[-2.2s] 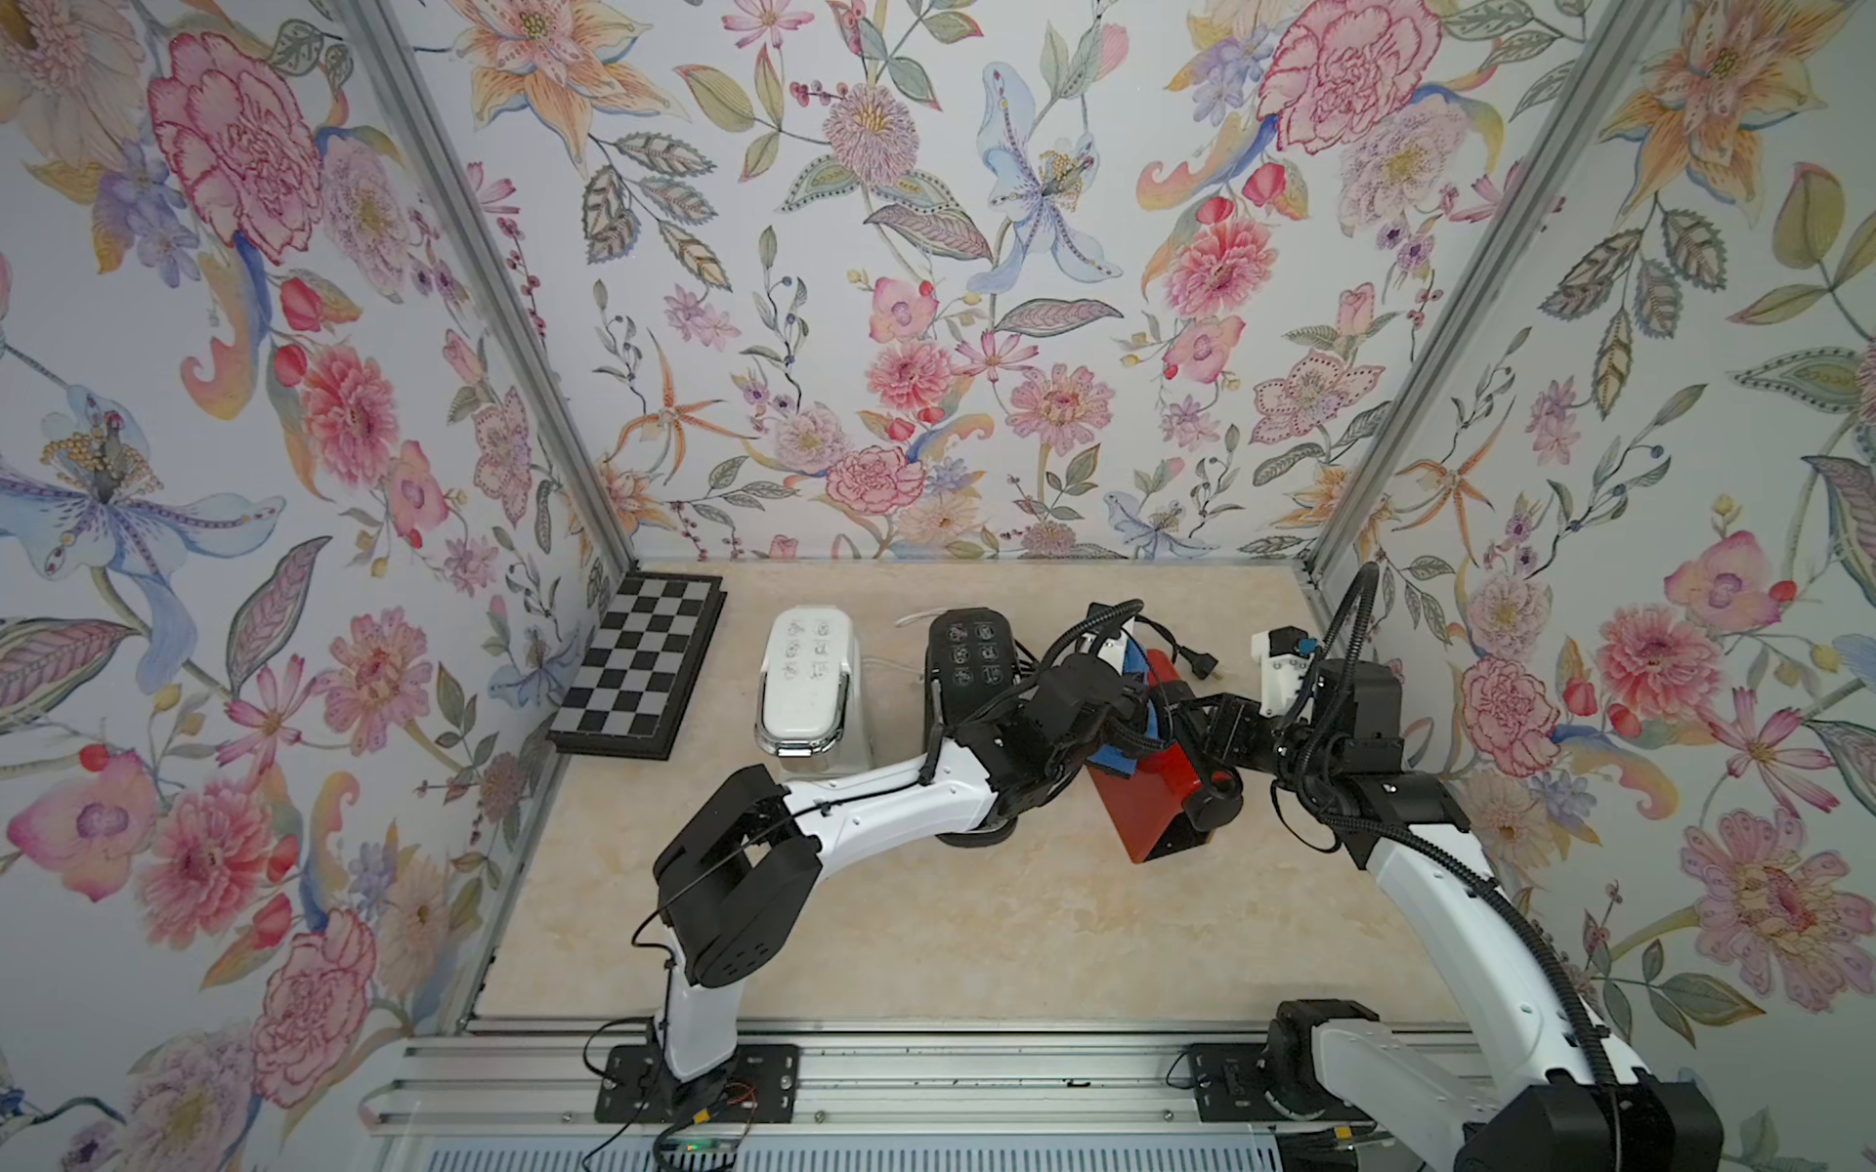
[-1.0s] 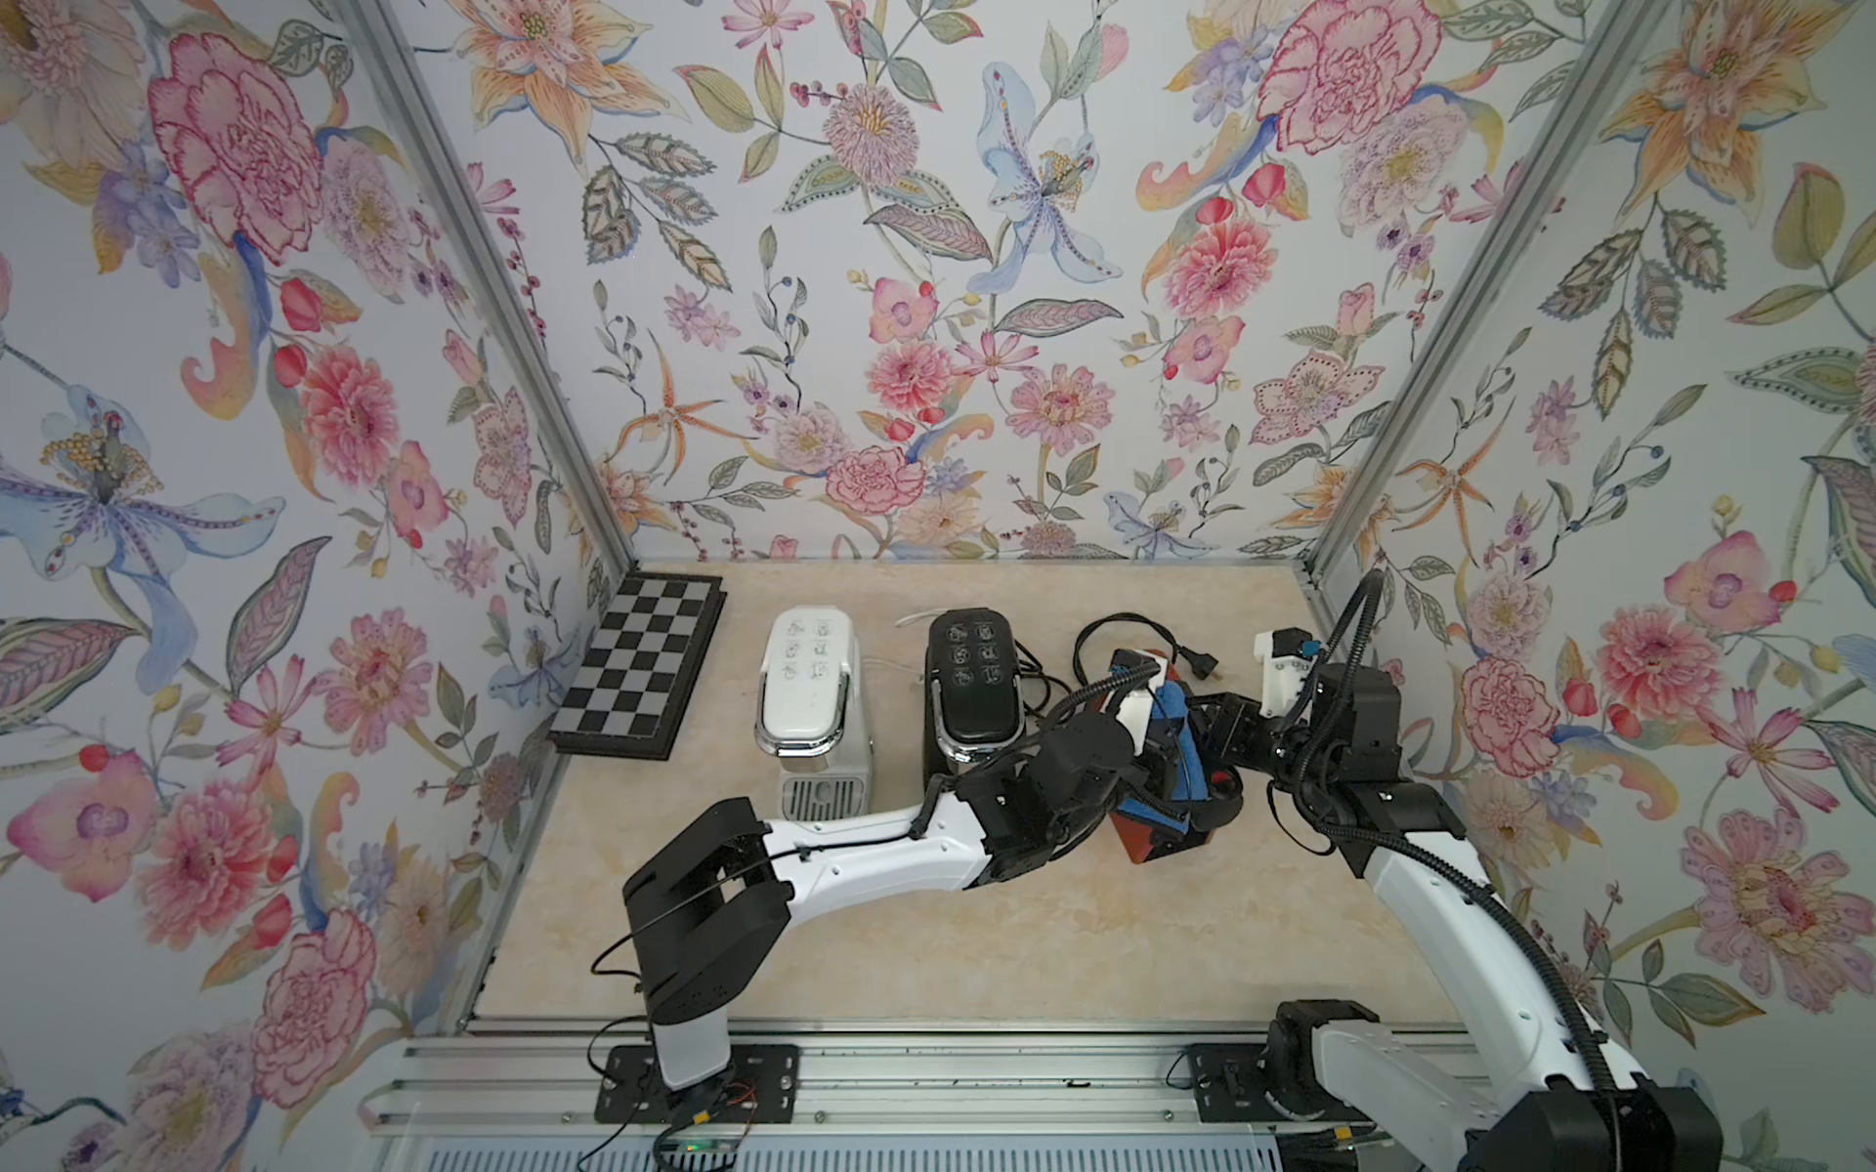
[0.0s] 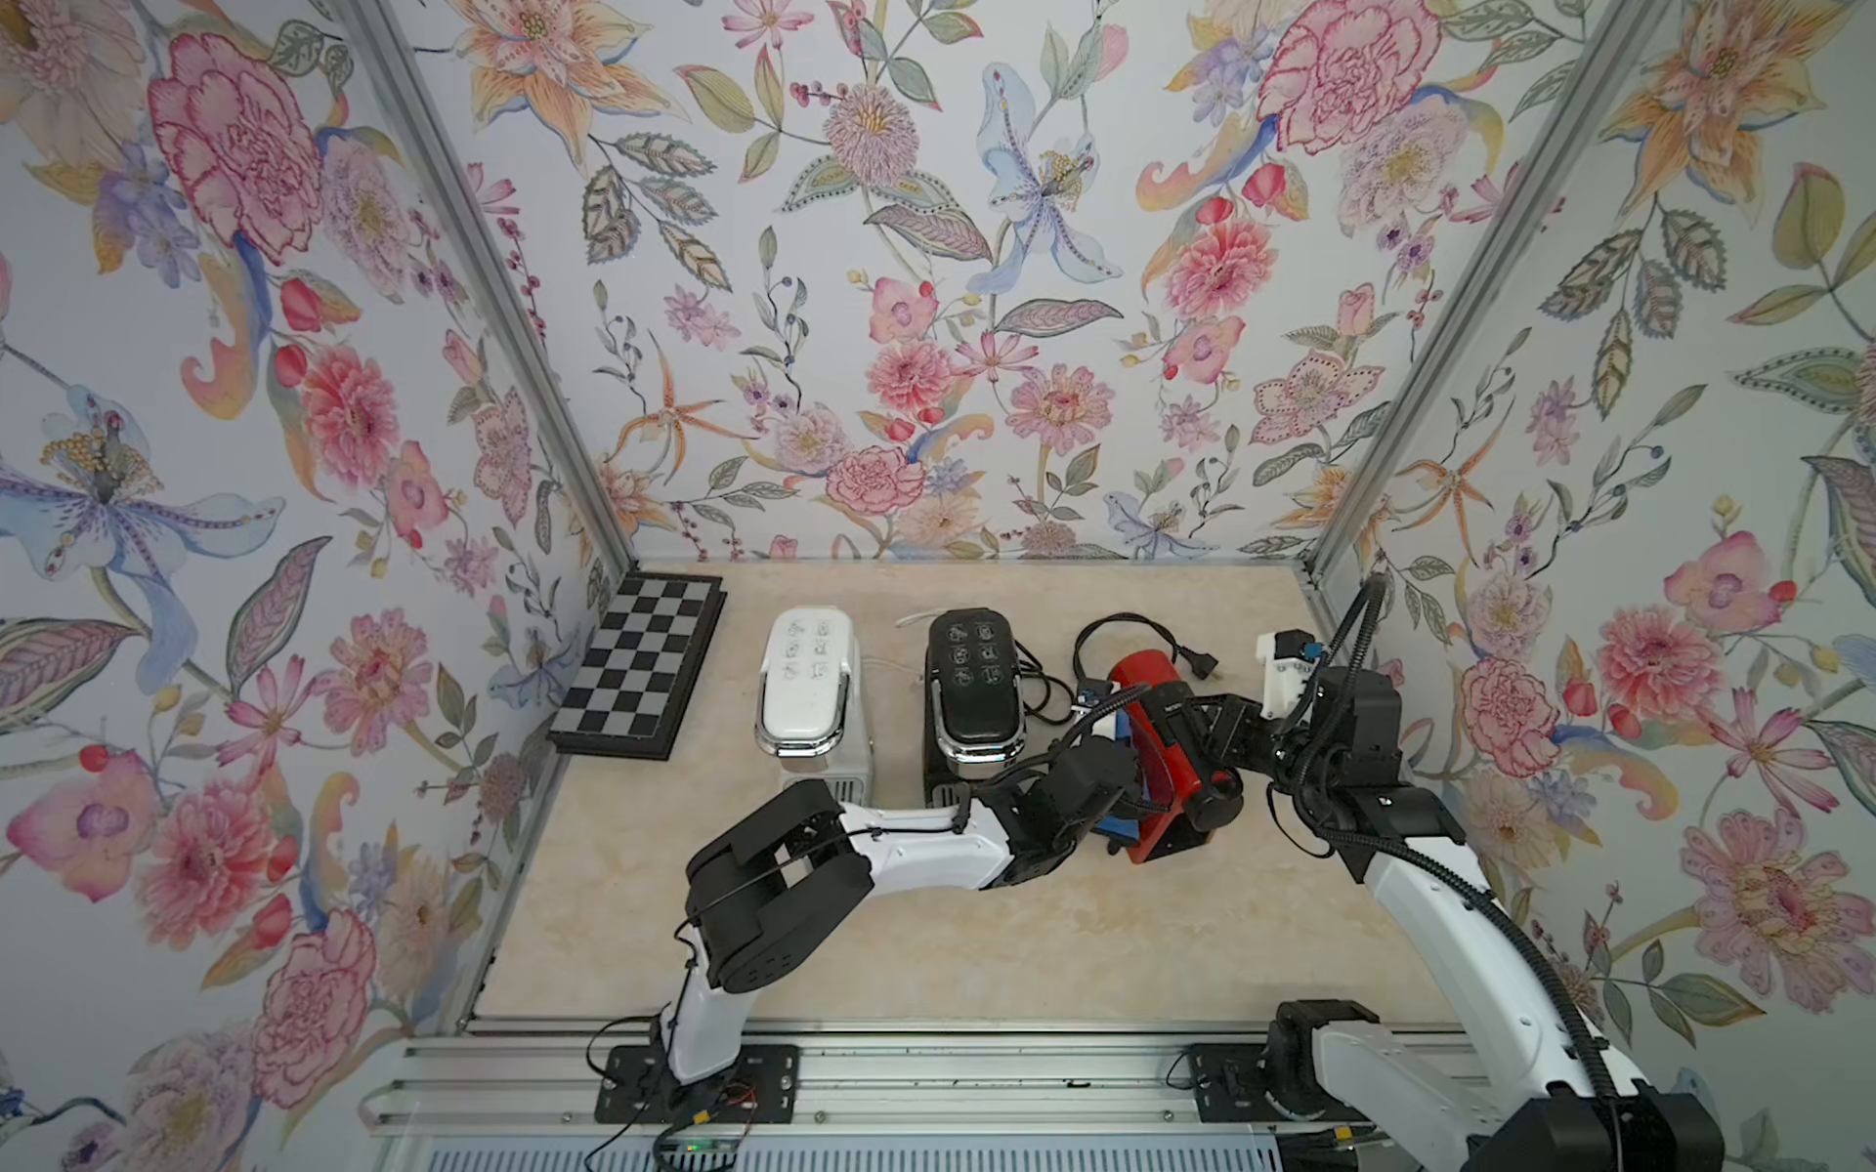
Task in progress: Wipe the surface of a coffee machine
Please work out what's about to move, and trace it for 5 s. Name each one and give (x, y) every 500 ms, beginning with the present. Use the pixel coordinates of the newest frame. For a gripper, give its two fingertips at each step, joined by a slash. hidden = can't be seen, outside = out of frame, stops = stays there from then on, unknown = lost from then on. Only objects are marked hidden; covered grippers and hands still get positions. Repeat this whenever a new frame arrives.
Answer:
blue cloth: (1114, 785) (1114, 850) (1111, 762) (1112, 770) (1114, 778) (1117, 776) (1105, 794) (1126, 829) (1133, 822) (1126, 799) (1111, 768)
left gripper: (1140, 791)/(1134, 806) (1143, 850)/(1134, 862) (1140, 771)/(1134, 785) (1142, 776)/(1136, 791) (1143, 781)/(1137, 796) (1146, 779)/(1140, 794) (1131, 803)/(1126, 817) (1152, 832)/(1146, 847) (1159, 825)/(1153, 839) (1151, 803)/(1146, 818) (1134, 774)/(1129, 788)

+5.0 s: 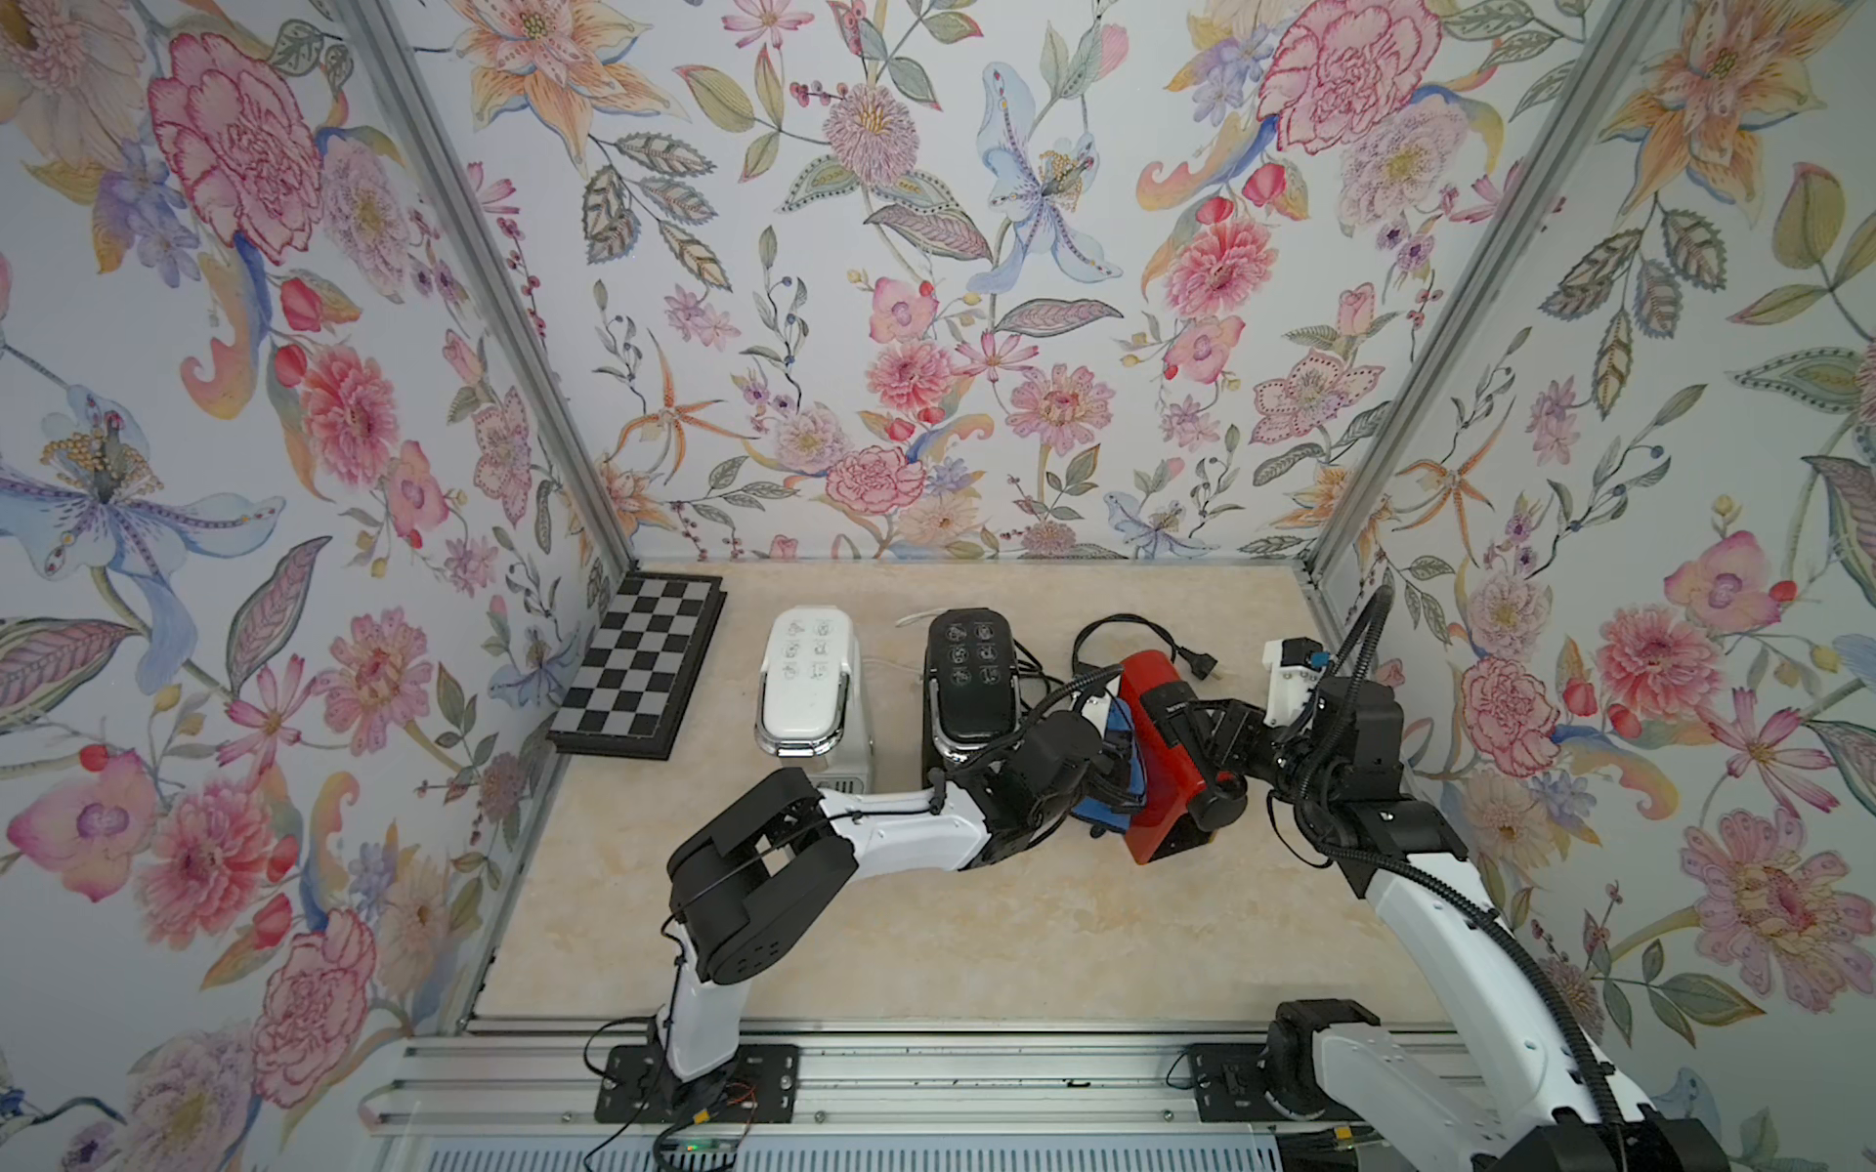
blue cloth: (1111, 768) (1143, 844) (1161, 744) (1132, 697) (1115, 675) (1141, 695) (1216, 743) (1246, 805) (1233, 832) (1227, 841) (1226, 847)
left gripper: (1134, 774)/(1129, 788) (1167, 841)/(1161, 856) (1176, 738)/(1169, 753) (1150, 672)/(1146, 683) (1138, 640)/(1135, 650) (1144, 655)/(1152, 676) (1167, 662)/(1174, 706) (1198, 685)/(1182, 736) (1210, 704)/(1186, 752) stops
right gripper: (1196, 762)/(1178, 706) (1199, 765)/(1181, 709) (1205, 768)/(1187, 709) (1172, 740)/(1161, 702) (1144, 719)/(1138, 697) (1137, 724)/(1148, 708) (1181, 774)/(1214, 759) (1208, 834)/(1237, 822) (1195, 856)/(1222, 844) stops

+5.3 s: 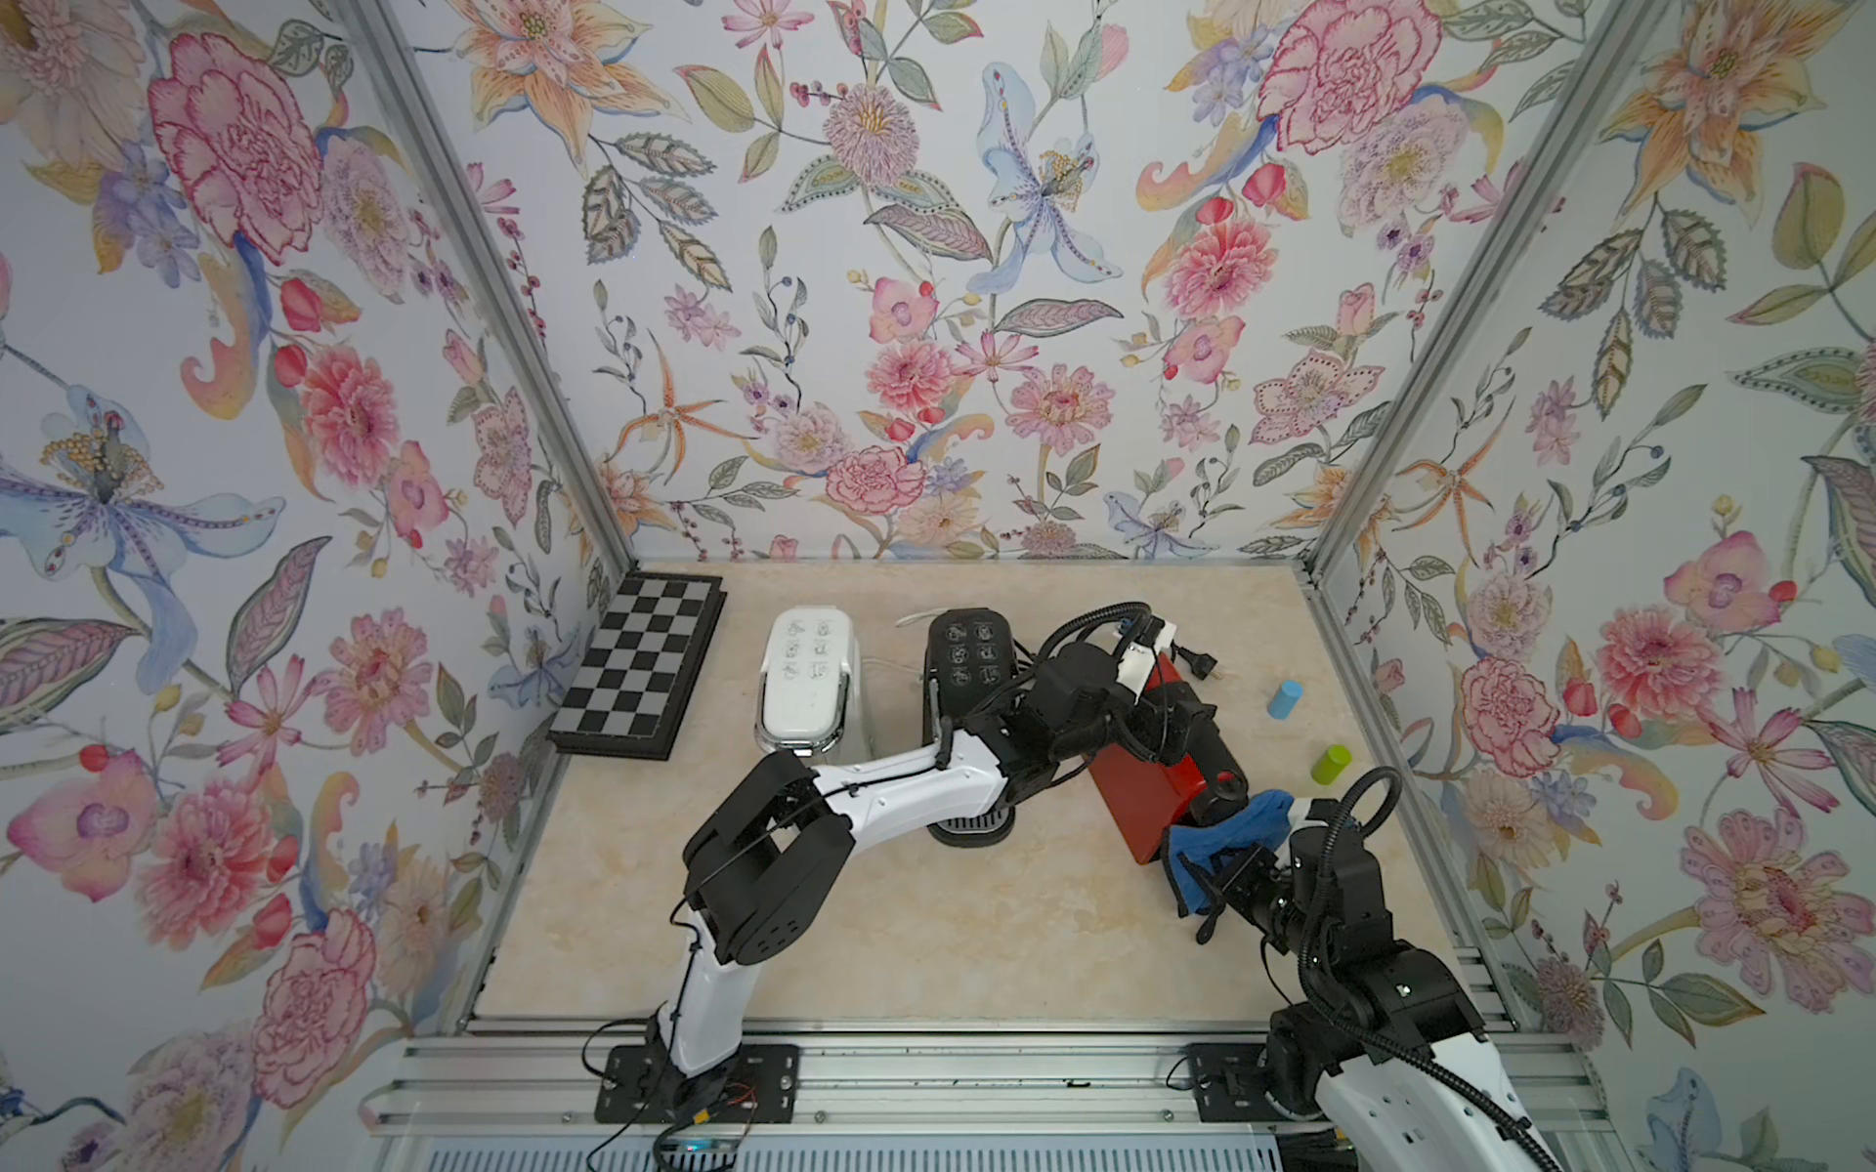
blue cloth: (1225, 850) (1214, 841) (1216, 835) (1211, 841) (1199, 841) stops
right gripper: (1187, 864)/(1211, 853) (1178, 853)/(1202, 838) (1187, 838)/(1208, 823) (1178, 841)/(1199, 823) (1171, 835)/(1191, 817) (1161, 832)/(1182, 816) (1163, 839)/(1184, 829) (1153, 843)/(1173, 832) (1156, 837)/(1176, 825) stops

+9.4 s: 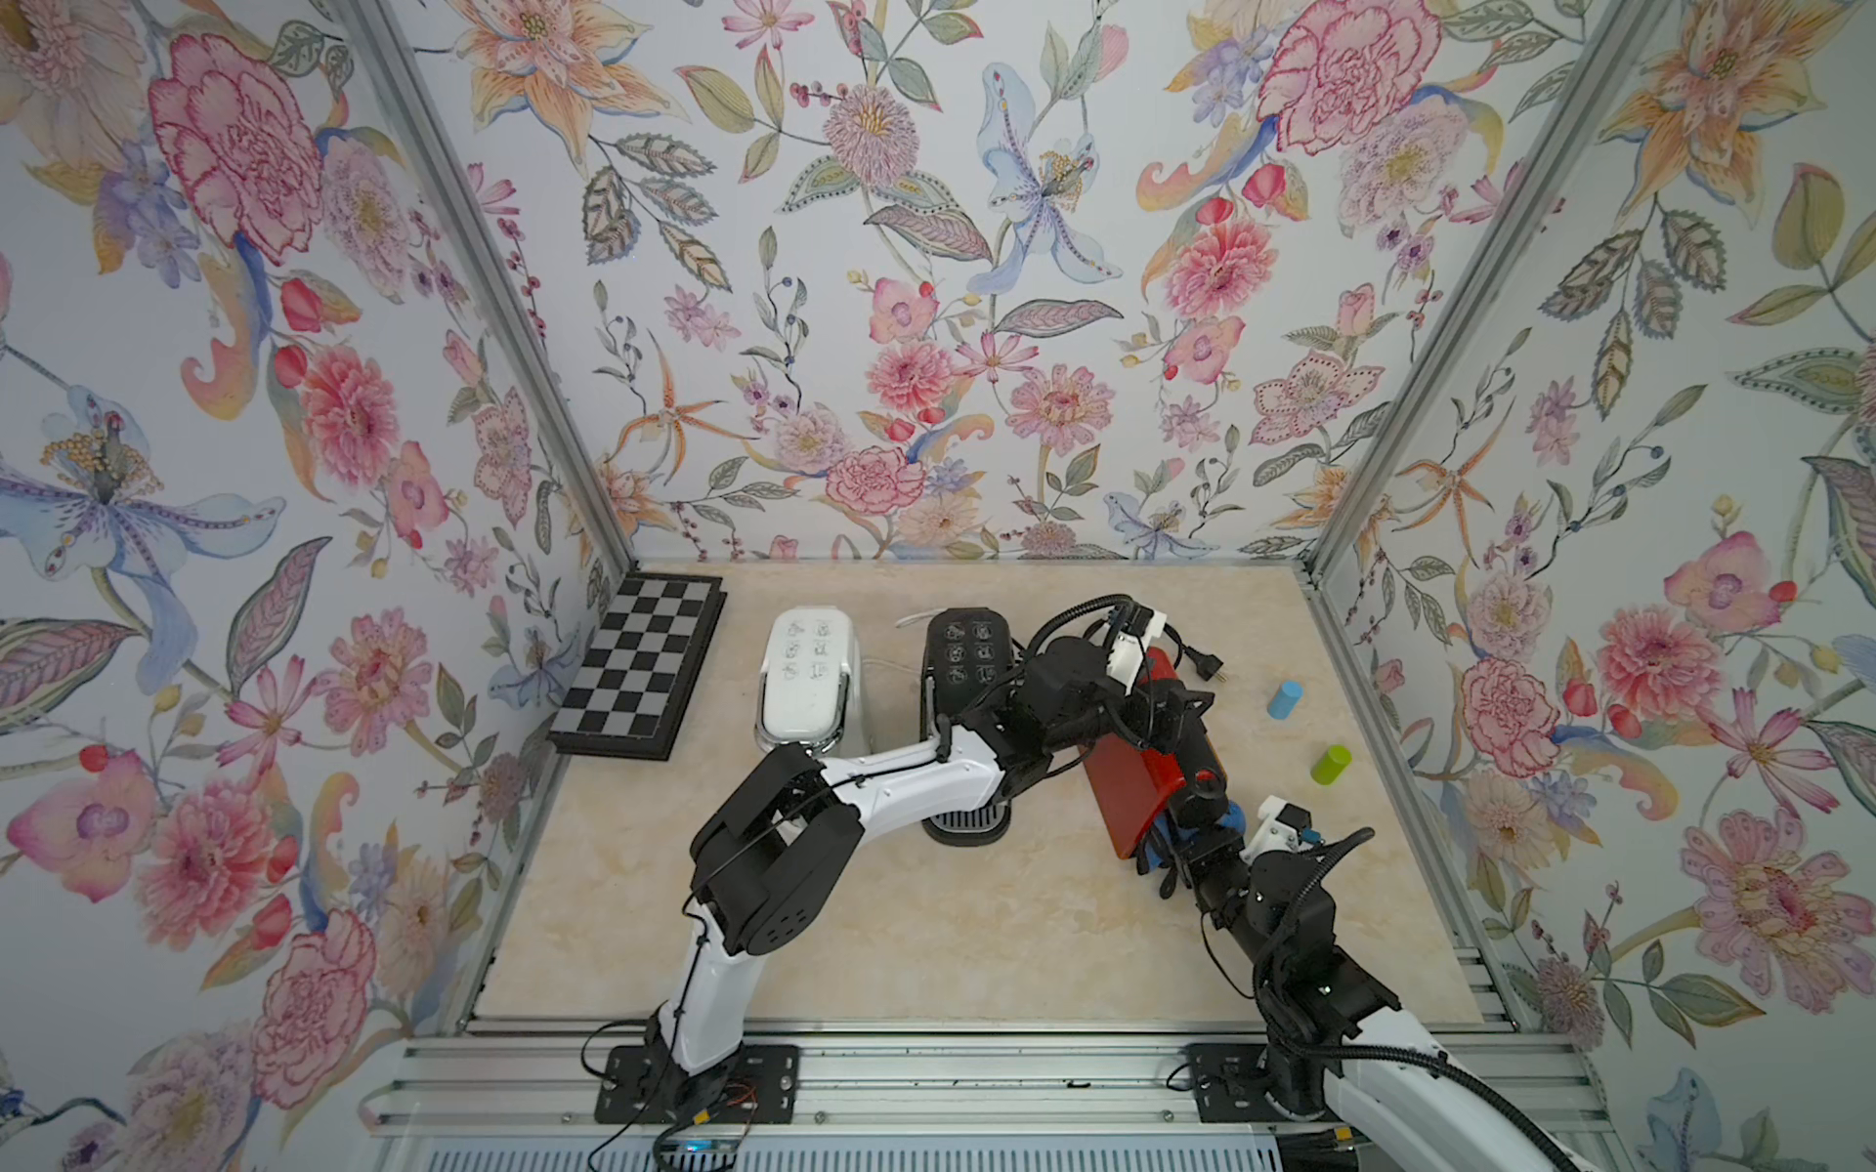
blue cloth: (1190, 841) (1196, 841) (1224, 823) (1252, 805) (1267, 778) (1225, 712) (1184, 646) (1033, 664) (969, 660) (963, 643) (973, 622)
left gripper: (1211, 697)/(1181, 744) (1214, 697)/(1181, 744) (1214, 697)/(1181, 744) (1214, 697)/(1181, 744) (1208, 689)/(1174, 738) (1181, 648)/(1140, 709) (1154, 606)/(1106, 680) (975, 600)/(943, 681) (925, 613)/(907, 687) (921, 614)/(909, 683) (930, 613)/(920, 675)
right gripper: (1164, 829)/(1184, 815) (1167, 841)/(1190, 826) (1191, 833)/(1214, 816) (1215, 824)/(1238, 805) (1225, 804)/(1250, 784) (1181, 737)/(1212, 721) (1137, 670)/(1174, 657) (1001, 700)/(1038, 677) (948, 700)/(979, 679) (943, 683)/(972, 663) (949, 661)/(978, 642)

